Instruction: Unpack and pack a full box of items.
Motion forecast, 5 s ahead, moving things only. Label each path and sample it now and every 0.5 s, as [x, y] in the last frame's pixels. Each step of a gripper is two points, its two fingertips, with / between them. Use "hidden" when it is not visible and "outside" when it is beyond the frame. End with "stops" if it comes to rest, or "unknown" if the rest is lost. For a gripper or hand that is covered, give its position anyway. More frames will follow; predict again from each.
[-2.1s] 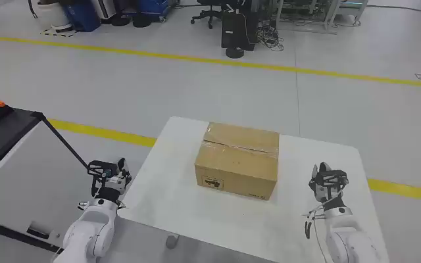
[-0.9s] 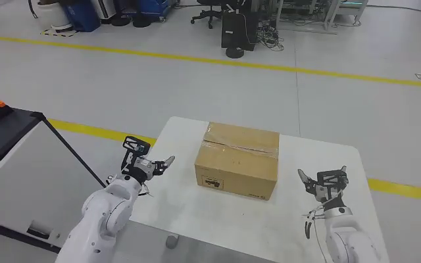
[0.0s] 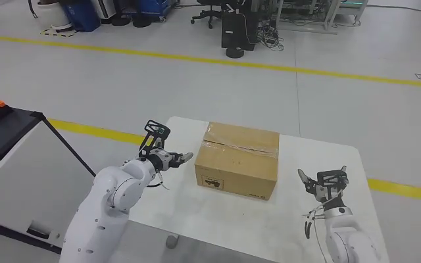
clear packing tape strip: [241, 147] [241, 147] [241, 147] [241, 147] [241, 147] [241, 147] [241, 147] [241, 147] [242, 146] [246, 144] [263, 133]
left gripper: [162, 139]/[193, 154] [180, 128]/[209, 139] [203, 116]/[228, 122] [202, 119]/[225, 122] [201, 122]/[223, 122] [202, 124]/[220, 122] [209, 125]/[213, 124] [210, 118]/[213, 120] [217, 112]/[219, 114] [228, 105]/[231, 107] [252, 89]/[255, 91]

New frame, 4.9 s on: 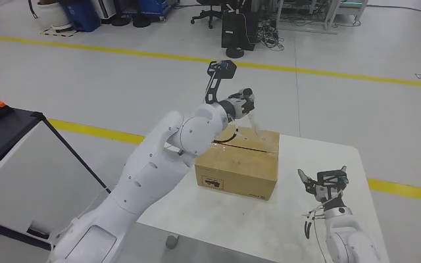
clear packing tape strip: [261, 135] [272, 124] [279, 125] [284, 126] [287, 129] [297, 138] [312, 151] [320, 164] [313, 170] [298, 174] [290, 176]
left gripper: [249, 92]/[251, 94] [265, 76]/[268, 78] [276, 84]/[279, 87] [285, 90]/[287, 93] [284, 90]/[289, 94] [277, 88]/[299, 95] [268, 89]/[306, 95] [266, 89]/[308, 95] [266, 89]/[308, 95] [262, 89]/[303, 91] [234, 92]/[273, 93]
right gripper: [299, 170]/[345, 166] [295, 170]/[344, 164] [280, 156]/[328, 150] [270, 143]/[311, 136] [280, 135]/[297, 131] [297, 137]/[300, 137] [313, 147]/[316, 145] [321, 162]/[324, 160] [336, 168]/[347, 180] [339, 173]/[368, 186] [324, 175]/[361, 179]

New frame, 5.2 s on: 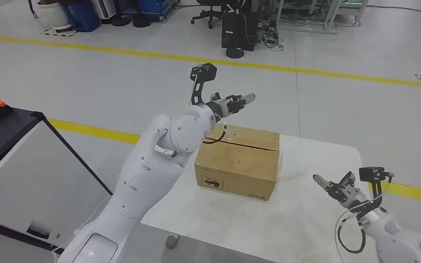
clear packing tape strip: [289, 177] [288, 177] [288, 177] [288, 177] [287, 177] [286, 176] [285, 176] [282, 176] stops
left gripper: [216, 94]/[255, 96] [202, 94]/[239, 90] [177, 90]/[212, 84] [162, 88]/[195, 79] [162, 87]/[195, 78] [162, 86]/[194, 77] [162, 86]/[194, 77] [162, 86]/[194, 77] [162, 86]/[194, 77] [160, 89]/[192, 80] [156, 105]/[186, 97]
right gripper: [314, 176]/[351, 173] [303, 181]/[334, 176] [299, 167]/[309, 171] [292, 159]/[292, 168] [281, 157]/[285, 165] [270, 156]/[278, 162] [268, 159]/[276, 165] [271, 167]/[276, 171] [276, 170]/[278, 173] [281, 158]/[286, 161] [276, 153]/[283, 160]

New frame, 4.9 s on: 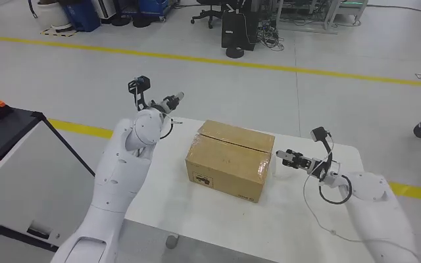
brown cardboard box: [230, 161] [230, 161] [230, 161] [231, 161] [235, 163] [239, 165] [241, 166] [241, 166] [241, 166] [241, 168] [239, 170]
clear packing tape strip: [280, 176] [280, 176] [280, 176] [280, 176] [284, 176] [287, 177] stops
left gripper: [152, 102]/[183, 93] [168, 116]/[195, 108] [176, 119]/[200, 112] [187, 125]/[210, 118] [187, 125]/[212, 118] [188, 126]/[213, 117] [179, 118]/[207, 106] [162, 104]/[190, 89] stops
right gripper: [277, 153]/[284, 160] [277, 154]/[283, 161] [295, 155]/[296, 163] [297, 156]/[298, 164] [298, 154]/[297, 164] [298, 153]/[296, 164] [297, 149]/[294, 161] [284, 148]/[284, 161] [283, 151]/[280, 163] [286, 162]/[274, 170] [268, 188]/[265, 191]

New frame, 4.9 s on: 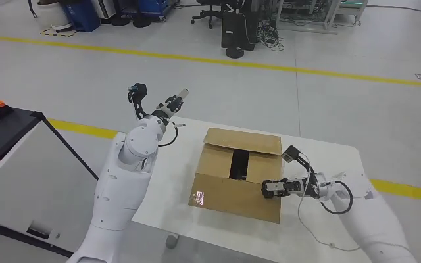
right gripper: [266, 187]/[263, 191] [279, 192]/[272, 191] [284, 165]/[308, 154] [285, 160]/[318, 144] [285, 160]/[322, 141] [280, 164]/[315, 140] [274, 158]/[305, 132] [271, 151]/[303, 128] [271, 142]/[304, 123] [271, 132]/[304, 117] [270, 123]/[305, 112]

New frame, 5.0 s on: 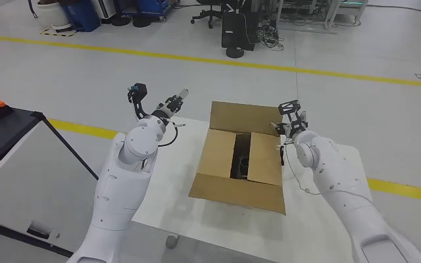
left gripper: [159, 105]/[187, 90] [159, 105]/[187, 90] [159, 105]/[187, 90] [159, 105]/[187, 90] [159, 105]/[187, 90] [159, 105]/[187, 90] [159, 105]/[187, 90] [147, 112]/[173, 95] [142, 114]/[167, 97] stops
right gripper: [270, 123]/[305, 112] [273, 117]/[309, 111] [282, 119]/[319, 113] [320, 146]/[349, 131] [334, 159]/[361, 140] [324, 160]/[334, 147] [304, 143]/[297, 156] [294, 141]/[290, 158] [266, 123]/[268, 151] [240, 128]/[255, 153] [224, 133]/[243, 157]

